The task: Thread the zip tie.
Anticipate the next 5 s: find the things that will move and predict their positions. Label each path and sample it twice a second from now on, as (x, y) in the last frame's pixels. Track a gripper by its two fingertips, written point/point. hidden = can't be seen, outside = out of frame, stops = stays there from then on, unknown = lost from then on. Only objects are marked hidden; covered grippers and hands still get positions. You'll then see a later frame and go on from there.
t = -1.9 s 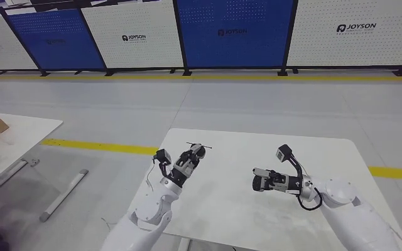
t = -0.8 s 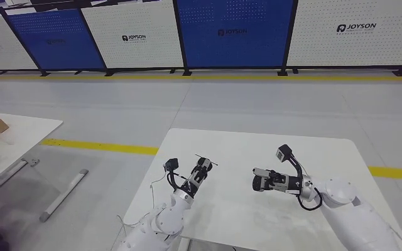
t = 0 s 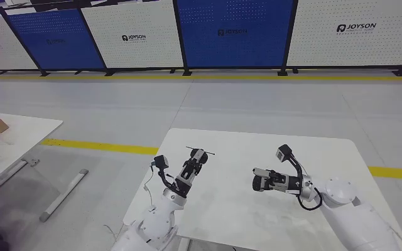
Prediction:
black zip tie: (200, 151) (195, 146) (197, 144) (207, 156) (210, 159) (214, 159) (217, 164) (216, 168) stops
robot's left gripper: (202, 148)/(202, 148) (197, 144)/(197, 144) (198, 142)/(198, 142) (209, 156)/(209, 156) (211, 158)/(211, 157) (216, 157)/(216, 157) (220, 164)/(220, 163) (218, 167)/(218, 167) (221, 169)/(221, 169) stops
robot's right gripper: (254, 170)/(252, 183) (254, 170)/(252, 183) (254, 170)/(252, 183) (254, 170)/(252, 183) (254, 170)/(252, 183) (254, 170)/(252, 183) (254, 170)/(252, 183) (254, 170)/(252, 183) (254, 170)/(252, 183) (271, 168)/(274, 178) (283, 155)/(295, 169)

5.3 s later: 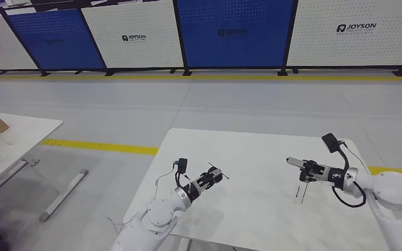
robot's right gripper: (287, 160)/(300, 174) (283, 168)/(308, 183) (292, 172)/(324, 185) (292, 179)/(324, 189) (292, 179)/(325, 190) (291, 179)/(323, 188) (297, 184)/(317, 190) (300, 186)/(315, 191) (299, 187)/(312, 192) (300, 188)/(311, 192) (302, 189)/(309, 191)

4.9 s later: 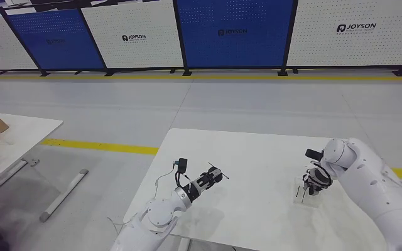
black zip tie: (305, 191) (305, 191) (304, 192) (307, 190) (308, 184) (309, 180) (311, 176) (310, 177) (304, 178) (290, 174) (276, 171)
robot's right gripper: (302, 188)/(309, 191) (304, 189)/(305, 190) (303, 189)/(304, 190) (306, 188)/(307, 188) (306, 181)/(306, 182) (306, 180)/(306, 180) (310, 173)/(310, 173) (310, 173)/(310, 173) (300, 173)/(301, 174) (266, 165)/(266, 165) (265, 165)/(266, 165)

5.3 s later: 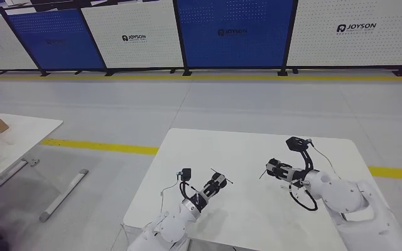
black zip tie: (222, 176) (222, 176) (223, 174) (223, 170) stops
black zip tie: (267, 169) (265, 169) (263, 169) (263, 169) (263, 169) (263, 169) (266, 166) (255, 174) (256, 176) (253, 179) (256, 172)
robot's left gripper: (224, 174)/(224, 174) (224, 175)/(225, 175) (225, 168)/(226, 168) (225, 168)/(225, 168) (221, 165)/(222, 165) stops
robot's right gripper: (265, 165)/(266, 165) (265, 162)/(266, 162) (262, 165)/(262, 165) (262, 165)/(262, 165) (262, 165)/(262, 165) (262, 165)/(262, 165) (265, 162)/(265, 162) (254, 170)/(255, 170) (256, 172)/(256, 172) (252, 175)/(253, 175) (267, 161)/(267, 161)

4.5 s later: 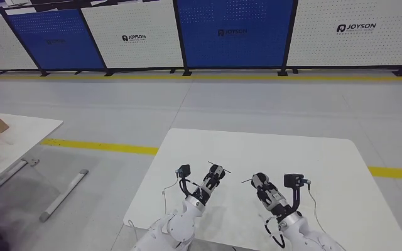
black zip tie: (219, 167) (221, 168) (224, 170) stops
black zip tie: (253, 179) (256, 172) (259, 166) (259, 166) (262, 172) (257, 178) (256, 183) (256, 183) (249, 183) stops
robot's left gripper: (221, 165)/(222, 165) (221, 165)/(222, 165) (226, 169)/(226, 168) stops
robot's right gripper: (252, 175)/(253, 175) (267, 161)/(267, 161) (261, 162)/(261, 162) (261, 162)/(261, 162) (264, 168)/(264, 168) (259, 173)/(259, 173) (259, 179)/(259, 179) (258, 179)/(259, 179) (251, 180)/(251, 180) stops

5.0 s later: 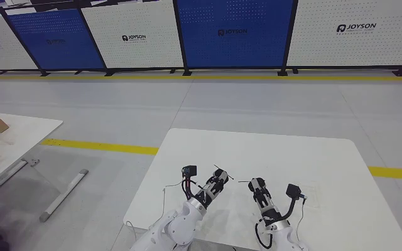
black zip tie: (250, 181) (249, 180) (246, 178) (246, 178) (246, 179) (247, 179) (245, 179) (244, 179) (242, 178) (243, 178) (245, 176)
robot's right gripper: (252, 178)/(252, 178) (251, 176)/(251, 176) (248, 175)/(248, 175) (247, 175)/(247, 175) (248, 175)/(248, 176) (248, 176)/(249, 176) (249, 175)/(249, 176) (247, 175)/(247, 175) (245, 174)/(245, 174) (246, 174)/(246, 174) (248, 172)/(248, 172)

